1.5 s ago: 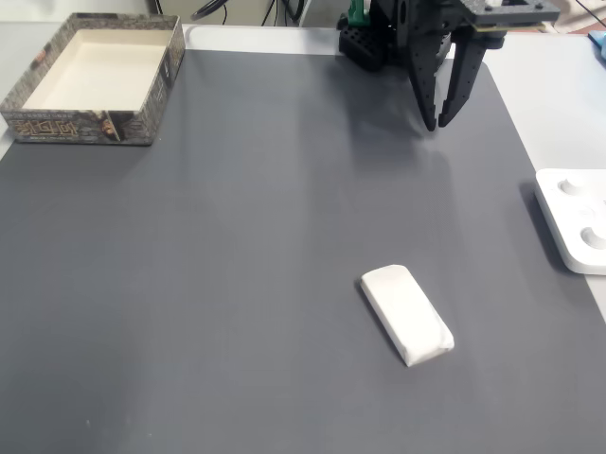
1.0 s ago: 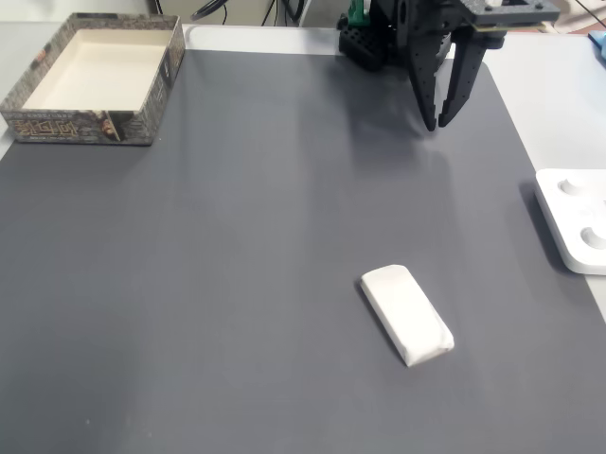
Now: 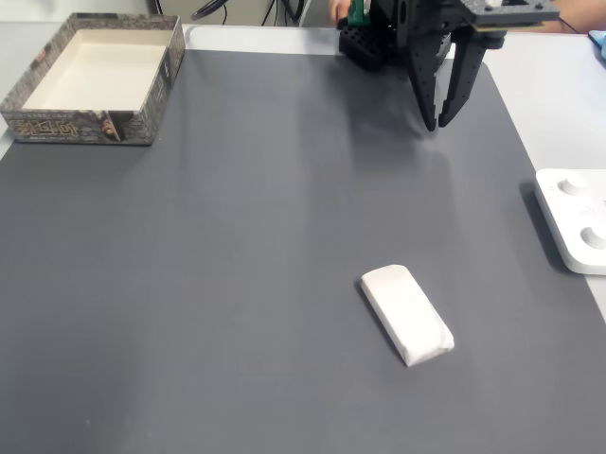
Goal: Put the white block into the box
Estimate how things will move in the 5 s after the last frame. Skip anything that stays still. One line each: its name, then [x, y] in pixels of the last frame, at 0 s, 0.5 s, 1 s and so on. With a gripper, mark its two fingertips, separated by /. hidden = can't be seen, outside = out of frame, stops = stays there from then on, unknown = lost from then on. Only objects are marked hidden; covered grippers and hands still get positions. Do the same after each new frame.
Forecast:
black robot gripper: [431, 130]/[442, 126] [432, 121]/[444, 117] [434, 112]/[445, 108] [437, 89]/[450, 84] [447, 112]/[462, 107] [436, 180]/[452, 177] [425, 242]/[440, 240] [410, 273]/[426, 270] [399, 292]/[415, 289] [398, 292]/[413, 287] [396, 291]/[410, 284]

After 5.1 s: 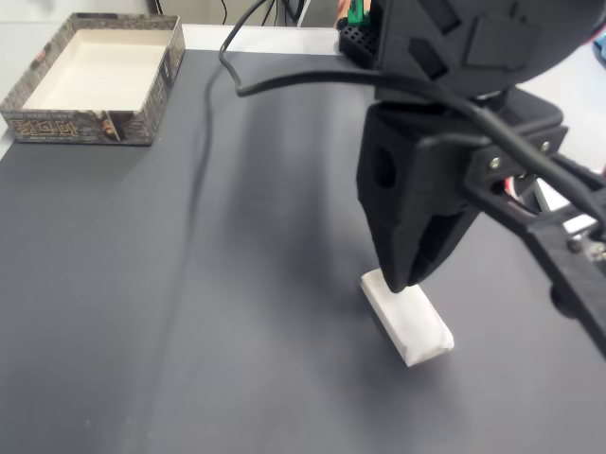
black robot gripper: [396, 291]/[410, 284] [391, 296]/[416, 285] [386, 302]/[422, 285] [380, 303]/[443, 275] [372, 303]/[449, 267] [369, 307]/[448, 270] [367, 315]/[441, 281] [373, 317]/[438, 288] [376, 320]/[438, 290] [377, 323]/[437, 294] [378, 326]/[436, 298]

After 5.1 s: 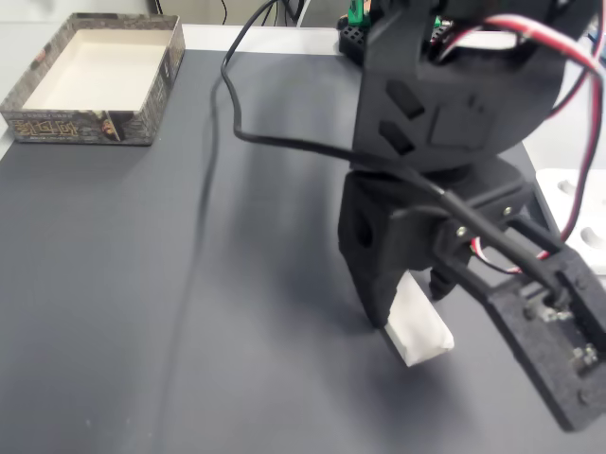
white block: [406, 314] [406, 314] [404, 316] [400, 310] [396, 272] [378, 194] [300, 98] [199, 44] [131, 37] [111, 47] [103, 66]
black robot gripper: [379, 326]/[436, 299] [378, 330]/[434, 303] [380, 333]/[430, 307] [383, 323]/[423, 299] [375, 281]/[419, 261] [349, 201]/[402, 188] [273, 96]/[328, 100] [172, 36]/[224, 51] [105, 29]/[151, 46] [87, 40]/[128, 54] [82, 59]/[119, 71]

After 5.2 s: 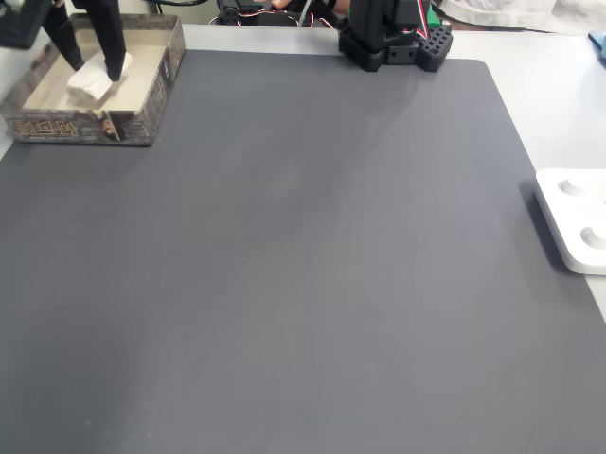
white block: [99, 76] [102, 80] [104, 84] [107, 89] stops
black robot gripper: [79, 69]/[115, 80] [75, 70]/[121, 80] [72, 70]/[128, 80] [68, 71]/[134, 80] [63, 20]/[136, 36] [146, 39]/[203, 51] [250, 75]/[285, 80] [354, 112]/[368, 109] [378, 114]/[391, 111] [402, 117]/[414, 114] [426, 119]/[437, 116]

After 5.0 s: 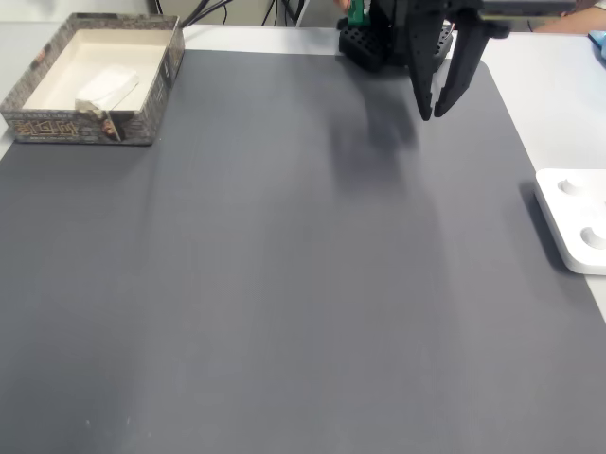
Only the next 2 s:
black robot gripper: [426, 119]/[437, 116] [424, 129]/[436, 126] [420, 133]/[431, 129] [416, 130]/[427, 127] [414, 130]/[426, 126]

